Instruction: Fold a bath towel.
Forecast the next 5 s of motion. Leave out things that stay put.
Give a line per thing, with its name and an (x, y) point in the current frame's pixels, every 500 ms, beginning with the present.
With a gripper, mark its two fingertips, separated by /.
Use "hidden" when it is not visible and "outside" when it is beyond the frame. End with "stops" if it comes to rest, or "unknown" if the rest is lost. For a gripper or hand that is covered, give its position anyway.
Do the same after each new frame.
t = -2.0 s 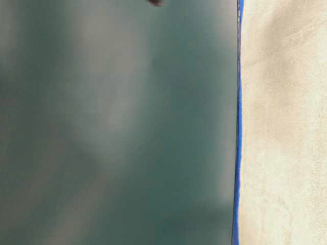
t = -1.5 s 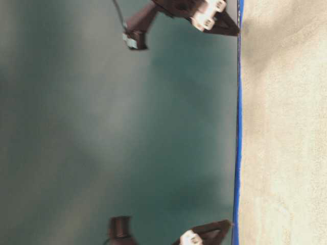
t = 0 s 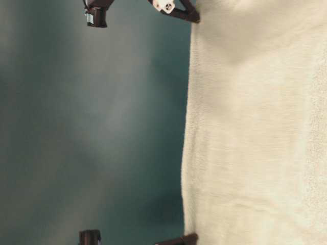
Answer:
pale green bath towel: (258, 124) (296, 125) (318, 123) (323, 119) (323, 115) (324, 112) (324, 112) (324, 112) (305, 114) (256, 119) (237, 124)

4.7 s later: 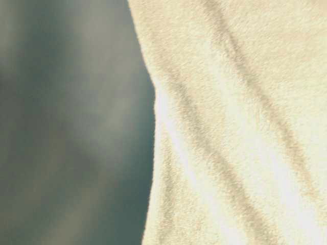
pale green bath towel: (237, 120) (229, 126) (199, 137) (172, 130) (209, 119) (266, 111) (282, 101) (287, 104) stops
right gripper: outside (141, 9)/(142, 5) (115, 28)/(116, 25) outside (139, 9)/(139, 6) (188, 46)/(188, 43) (207, 66)/(207, 63) (196, 33)/(196, 30) outside outside outside

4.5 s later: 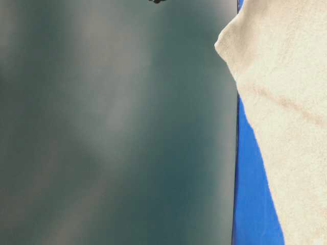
pale green bath towel: (287, 105) (286, 104) (284, 101) (288, 120) (290, 124) (291, 127) (289, 128) (289, 128) (289, 128) (289, 128) (287, 132)
right gripper: outside outside outside (273, 71)/(274, 66) (299, 110)/(299, 105) (320, 144)/(309, 124) (246, 109)/(240, 100) (225, 50)/(223, 44) (215, 11)/(216, 6) (219, 10)/(221, 4) (221, 11)/(222, 5)

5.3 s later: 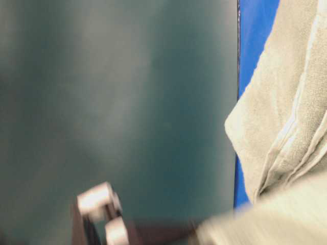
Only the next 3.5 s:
pale green bath towel: (284, 139) (265, 128) (276, 103) (278, 114) stops
left gripper: (209, 225)/(214, 236) (194, 91)/(200, 99) (222, 42)/(232, 50) (206, 45)/(235, 77) (121, 89)/(155, 123) (61, 217)/(74, 244) outside outside

